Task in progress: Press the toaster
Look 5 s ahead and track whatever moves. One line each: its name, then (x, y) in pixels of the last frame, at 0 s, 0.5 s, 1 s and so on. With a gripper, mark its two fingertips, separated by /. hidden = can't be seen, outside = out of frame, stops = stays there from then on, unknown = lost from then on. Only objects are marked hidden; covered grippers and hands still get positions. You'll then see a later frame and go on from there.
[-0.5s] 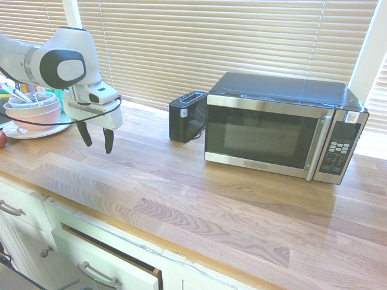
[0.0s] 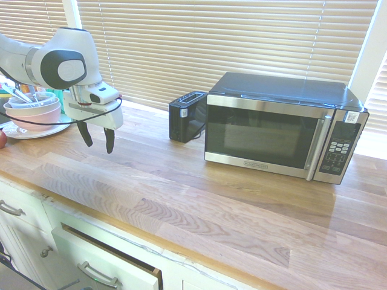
gripper: (110, 149)/(91, 143) (114, 139)/(94, 134) (127, 125)/(108, 122) (146, 99)/(127, 97) (164, 94)/(146, 91) (174, 96)/(157, 92) (177, 96)/(160, 93) (175, 97)/(160, 94) (175, 97)/(166, 96) (175, 97)/(174, 97) (178, 101)/(178, 101)

